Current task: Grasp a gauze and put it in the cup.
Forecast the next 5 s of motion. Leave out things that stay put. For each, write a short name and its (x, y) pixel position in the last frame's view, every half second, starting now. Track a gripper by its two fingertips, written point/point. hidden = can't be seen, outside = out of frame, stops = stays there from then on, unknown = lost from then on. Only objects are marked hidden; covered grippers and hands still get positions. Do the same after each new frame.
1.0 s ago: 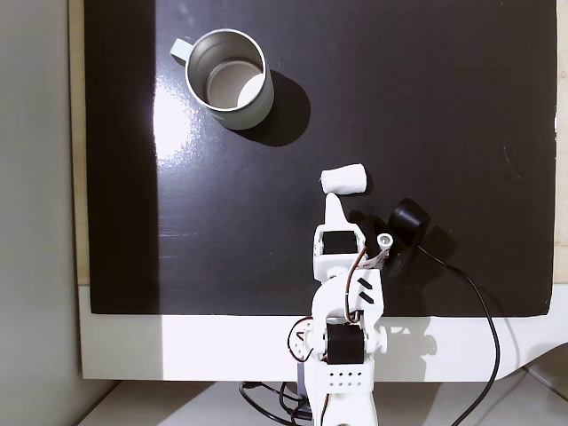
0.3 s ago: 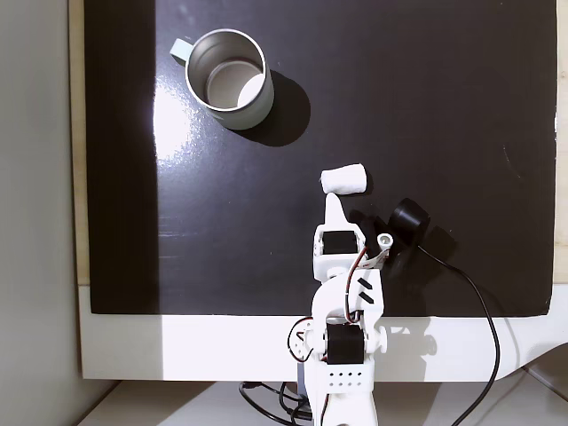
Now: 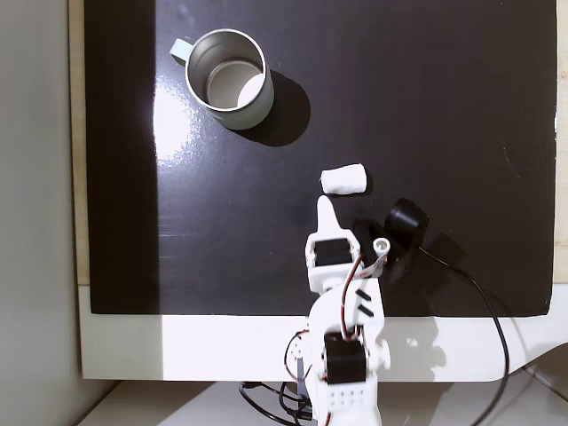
gripper: (328, 198)/(328, 198) (343, 203)/(343, 201) (361, 197)/(360, 167) (357, 201)/(352, 152) (354, 196)/(349, 153) (351, 197)/(346, 159) (341, 195)/(339, 181) (341, 199)/(341, 192) (344, 195)/(343, 187) (341, 151)/(340, 142) (282, 88)/(280, 79)

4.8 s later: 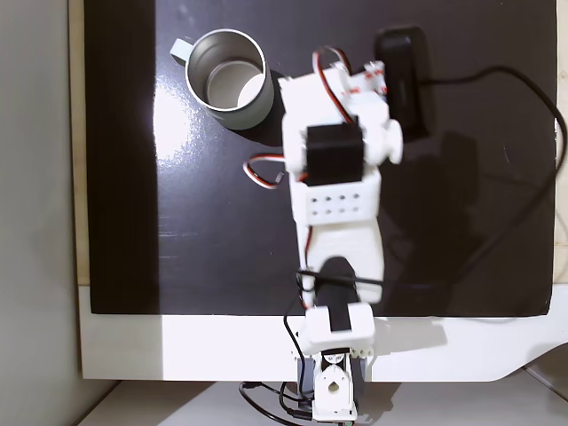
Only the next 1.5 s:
gripper: (312, 99)/(310, 90) (239, 80)/(236, 72) (208, 80)/(203, 73) (210, 78)/(189, 37)

